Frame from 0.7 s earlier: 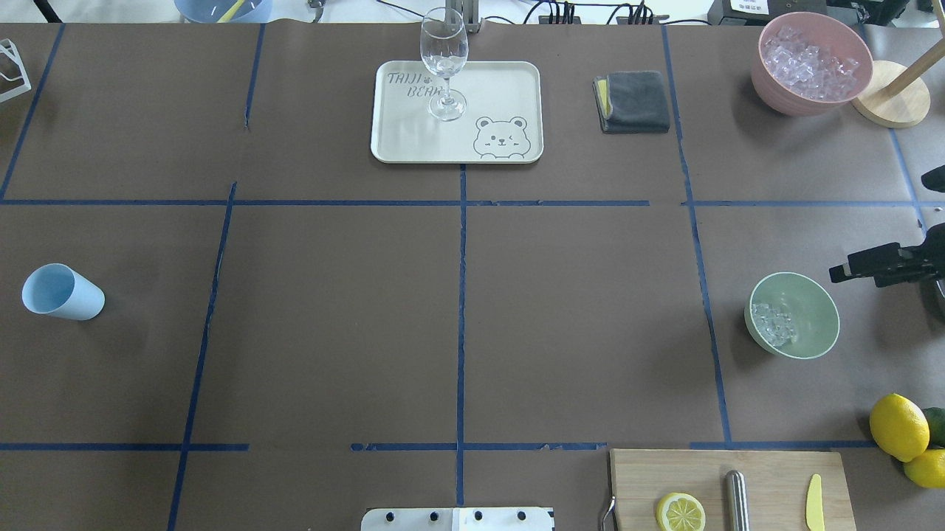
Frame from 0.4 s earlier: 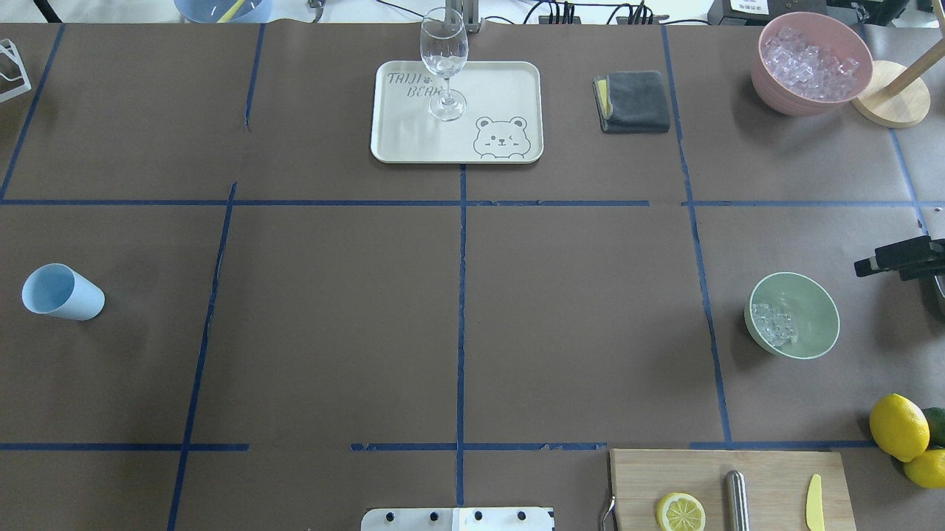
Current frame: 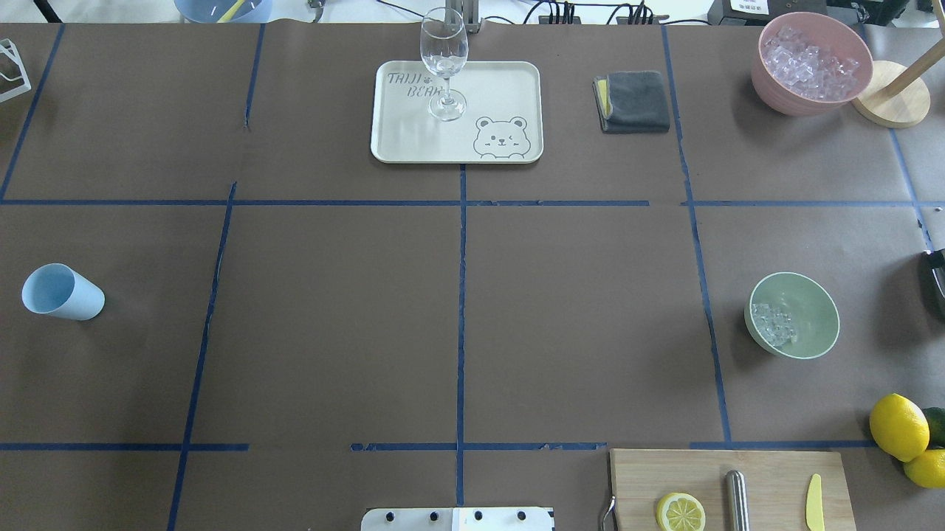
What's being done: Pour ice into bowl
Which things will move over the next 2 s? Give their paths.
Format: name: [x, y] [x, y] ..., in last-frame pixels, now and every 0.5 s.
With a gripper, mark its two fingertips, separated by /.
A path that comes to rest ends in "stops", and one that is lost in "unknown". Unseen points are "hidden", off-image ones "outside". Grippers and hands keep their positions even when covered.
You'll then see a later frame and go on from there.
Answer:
robot's right gripper: [930, 262]/outside outside outside outside outside

